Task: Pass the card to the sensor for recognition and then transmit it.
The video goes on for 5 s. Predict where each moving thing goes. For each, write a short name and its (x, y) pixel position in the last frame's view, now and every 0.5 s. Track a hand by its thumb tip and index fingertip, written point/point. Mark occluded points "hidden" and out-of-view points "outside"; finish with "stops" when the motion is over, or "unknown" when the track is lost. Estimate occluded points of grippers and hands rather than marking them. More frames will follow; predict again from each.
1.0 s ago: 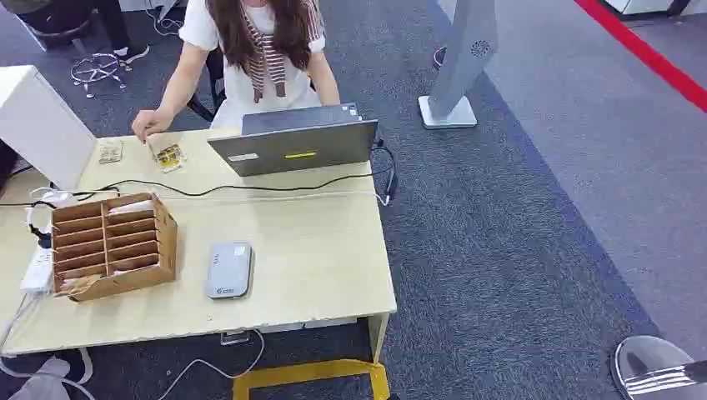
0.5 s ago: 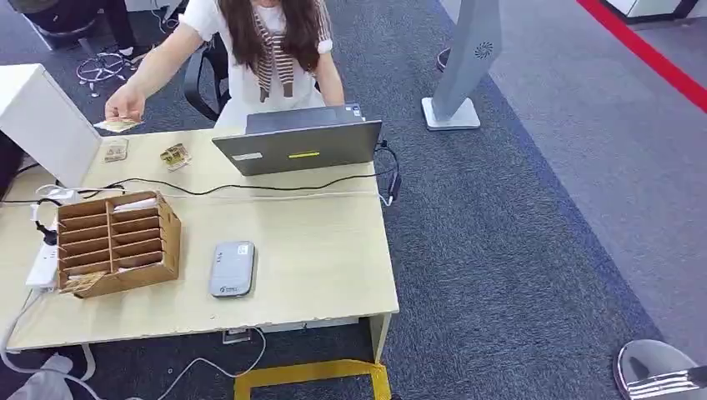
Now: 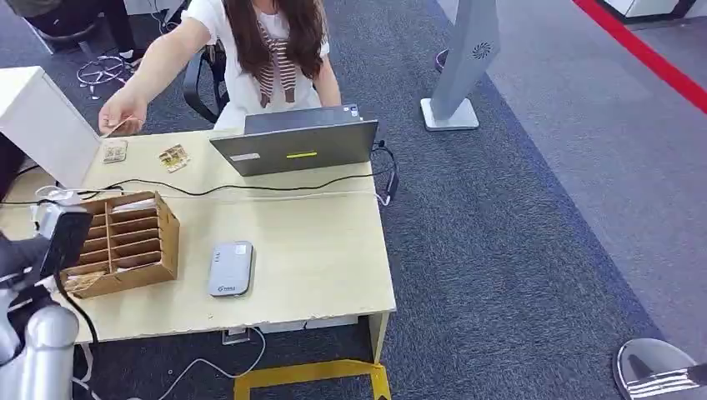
yellow patterned card: (117, 128) (63, 155) (82, 167) (95, 164) (130, 191) (179, 214) (218, 234) (219, 238) (220, 242) (188, 168) (113, 117)
gray robot hand: outside (66, 173)/(3, 105) (88, 177)/(63, 133) (91, 172)/(82, 157) (134, 196)/(127, 182) (181, 218)/(177, 204) (219, 237)/(218, 223) (220, 241)/(219, 227) (221, 245)/(221, 230) (188, 172)/(183, 157) (114, 125)/(104, 106)
human hand: (115, 124)/(106, 134) (60, 139)/(50, 144) (78, 158)/(69, 161) (84, 161)/(88, 172) (138, 138)/(131, 143) (142, 137)/(136, 143) (145, 137)/(139, 142) (147, 137)/(140, 141) (149, 137)/(141, 141) (139, 114)/(147, 126) (118, 114)/(119, 127)

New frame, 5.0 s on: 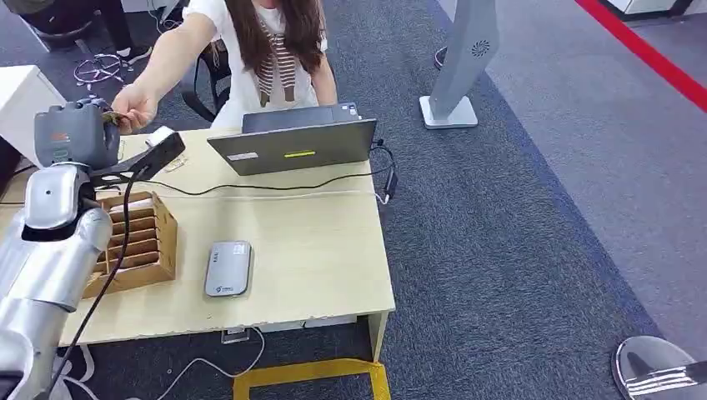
yellow patterned card: (113, 117) (124, 133) (144, 143) (164, 153) (172, 157) stops
tan patterned card: (80, 284) hidden hidden (80, 284) hidden hidden (133, 270) (135, 269) (135, 239) (135, 203) (135, 177)
gray robot hand: (114, 125)/(104, 106) (125, 154)/(104, 101) (141, 206)/(121, 148) (158, 258)/(139, 196) (158, 283)/(139, 221) (148, 290)/(126, 231) (138, 284)/(125, 250) (137, 276)/(131, 260) (131, 244)/(123, 229) (118, 214)/(108, 185) (108, 199)/(93, 148)
human hand: (118, 114)/(119, 127) (116, 127)/(110, 131) (127, 132)/(121, 137) (137, 136)/(131, 142) (142, 138)/(135, 144) (142, 138)/(136, 144) (143, 138)/(137, 144) (135, 124)/(126, 131) (115, 111)/(113, 142) (111, 117)/(110, 155) (121, 133)/(114, 154)

